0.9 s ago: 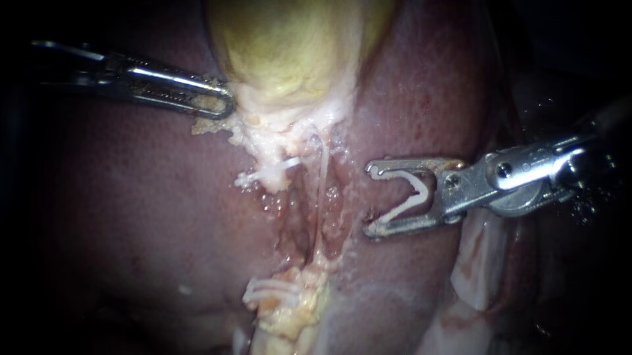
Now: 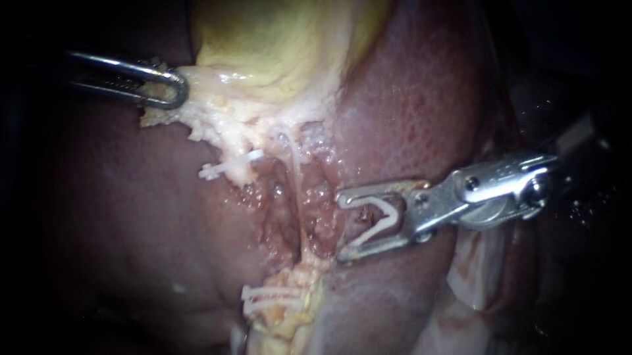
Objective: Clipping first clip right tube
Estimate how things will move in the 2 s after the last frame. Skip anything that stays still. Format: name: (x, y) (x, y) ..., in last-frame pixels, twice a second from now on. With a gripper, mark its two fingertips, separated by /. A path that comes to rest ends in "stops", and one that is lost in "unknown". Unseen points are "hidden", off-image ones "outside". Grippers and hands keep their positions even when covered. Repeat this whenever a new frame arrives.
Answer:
white surgical clip: (374, 220) (328, 226) (308, 234) (305, 244) (301, 253)
right gripper: (339, 197)/(336, 257) (294, 206)/(290, 261) (273, 220)/(270, 263) (269, 237)/(267, 265) (265, 254)/(264, 266)

